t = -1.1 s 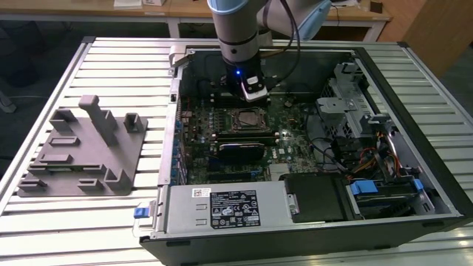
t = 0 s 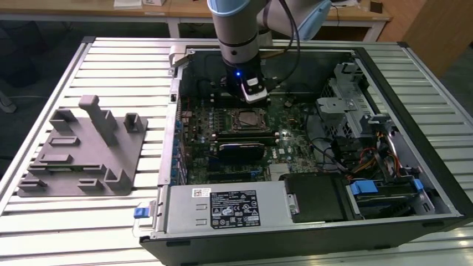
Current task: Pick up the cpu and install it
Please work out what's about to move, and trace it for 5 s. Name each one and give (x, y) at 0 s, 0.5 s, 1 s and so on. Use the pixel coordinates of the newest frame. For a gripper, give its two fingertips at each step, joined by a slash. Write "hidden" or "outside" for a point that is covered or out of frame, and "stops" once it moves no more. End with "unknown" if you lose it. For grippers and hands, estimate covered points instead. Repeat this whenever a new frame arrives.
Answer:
gripper: (249, 106)/(249, 106) (250, 106)/(250, 106) (251, 106)/(251, 106) (252, 106)/(252, 106) (252, 105)/(252, 105) (253, 100)/(252, 100) (253, 97)/(253, 97) (253, 97)/(253, 97) (254, 99)/(253, 99) (254, 102)/(254, 102) (252, 104)/(252, 104)

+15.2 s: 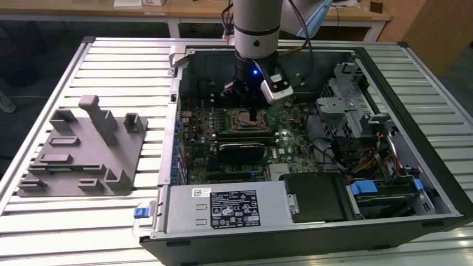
gripper: (252, 118)/(252, 118) (253, 120)/(252, 120) (253, 123)/(253, 123) (253, 125)/(253, 125) (251, 124)/(251, 124) (249, 125)/(249, 125) (245, 126)/(245, 126) stops

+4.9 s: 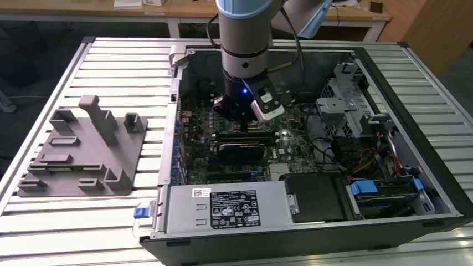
gripper: (243, 129)/(243, 129) (242, 129)/(241, 129) (239, 129)/(239, 129) (239, 130)/(238, 130) (237, 132)/(237, 132) (236, 132)/(235, 132) (235, 130)/(234, 130) stops

